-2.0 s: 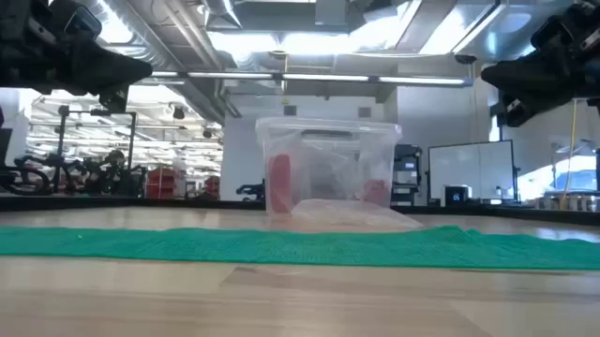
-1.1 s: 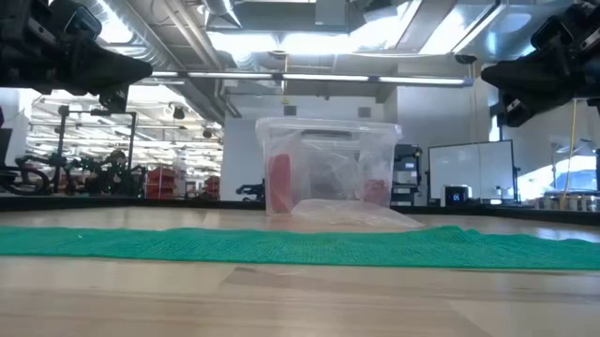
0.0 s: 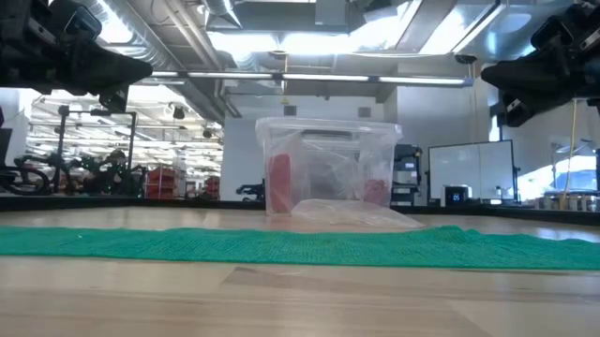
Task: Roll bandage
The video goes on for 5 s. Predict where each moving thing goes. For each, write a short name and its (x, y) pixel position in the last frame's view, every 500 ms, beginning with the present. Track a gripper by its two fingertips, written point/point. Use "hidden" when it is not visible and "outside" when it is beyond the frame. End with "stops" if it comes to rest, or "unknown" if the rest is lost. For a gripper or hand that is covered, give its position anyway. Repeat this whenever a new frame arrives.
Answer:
robot's left gripper: (152, 75)/(152, 75) (152, 76)/(152, 76) (153, 65)/(153, 65) outside (243, 66)/(243, 66) (287, 78)/(287, 78) stops
robot's right gripper: (482, 77)/(480, 79) (482, 77)/(480, 78) (479, 76)/(478, 77) (466, 32)/(465, 33) (559, 117)/(557, 119) outside outside outside outside outside outside

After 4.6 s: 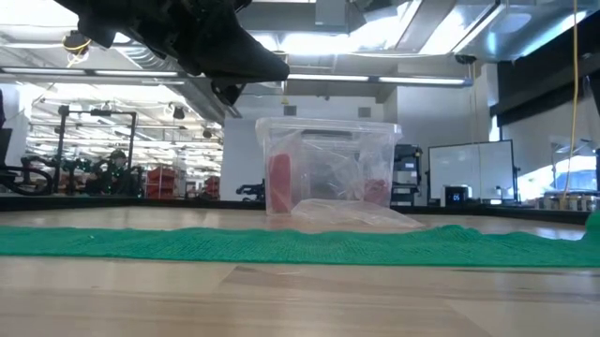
green bandage: (303, 246) (303, 246) (304, 245) (304, 245) (292, 245) (269, 243) (268, 243) (272, 243) (276, 243) (284, 242) (296, 226)
robot's left gripper: (287, 78)/(287, 78) (287, 78)/(287, 78) (282, 88)/(282, 88) (229, 190)/(229, 190) (141, 244)/(141, 244) (113, 209)/(113, 209) (128, 204)/(128, 204) (132, 202)/(132, 202) (138, 197)/(138, 197) (142, 193)/(142, 193) outside

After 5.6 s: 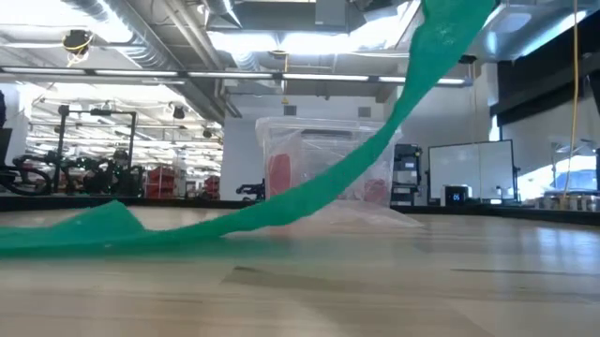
green bandage: (309, 194) (373, 164) (370, 162) (366, 160) (363, 159) (360, 156) (361, 156) (365, 157) (356, 157) (348, 156) (340, 157)
robot's left gripper: outside outside (304, 15)/(305, 7) outside outside outside outside outside outside outside outside
robot's right gripper: outside (414, 9)/(414, 9) (393, 11)/(393, 11) (390, 2)/(389, 2) (388, 1)/(388, 1) (386, 20)/(386, 20) (384, 4)/(384, 4) outside outside outside outside

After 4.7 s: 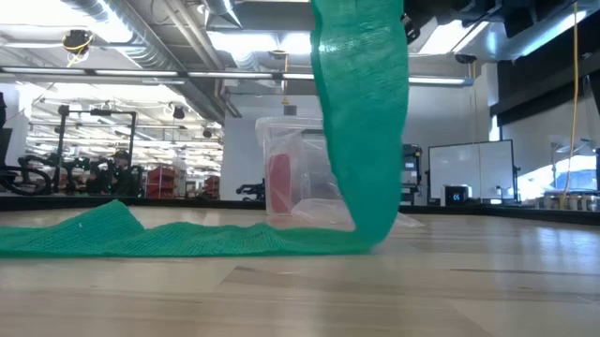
green bandage: (345, 155) (338, 157) (337, 154) (334, 157) (337, 157) (340, 154) (337, 154) (335, 153) (331, 155) (298, 169) (271, 177)
robot's right gripper: outside outside outside outside outside outside outside outside outside outside/(372, 4) (424, 27)/(414, 43)

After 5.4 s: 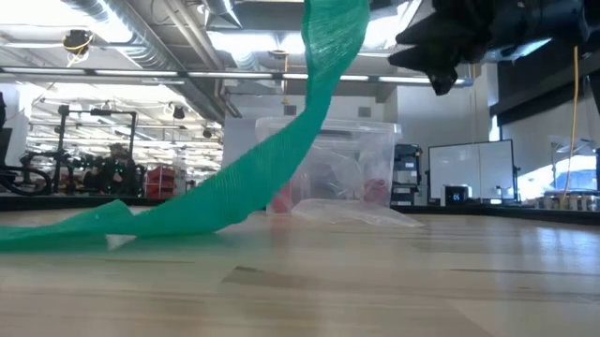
green bandage: (262, 170) (262, 171) (262, 174) (278, 151) (296, 120) (354, 78) (410, 66) (393, 126) (406, 169) (380, 179) (335, 181)
robot's left gripper: outside outside outside outside outside outside (323, 14)/(323, 14) outside (231, 19)/(231, 18) outside outside
robot's right gripper: (394, 38)/(388, 58) (372, 29)/(367, 68) (327, 44)/(333, 78) (323, 62)/(324, 64) outside outside outside (368, 42)/(370, 45) (417, 48)/(411, 71) outside outside/(468, 4)

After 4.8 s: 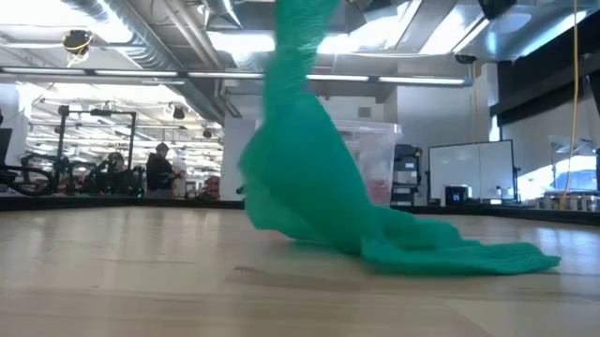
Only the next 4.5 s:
green bandage: (333, 181) (337, 180) (354, 178) (382, 176) (397, 170) (401, 167) (401, 167) (405, 161) (389, 156) (373, 152)
robot's right gripper: outside outside/(459, 22) outside/(458, 33) outside outside/(389, 18) outside/(352, 25) outside/(351, 24) outside/(343, 6) outside outside

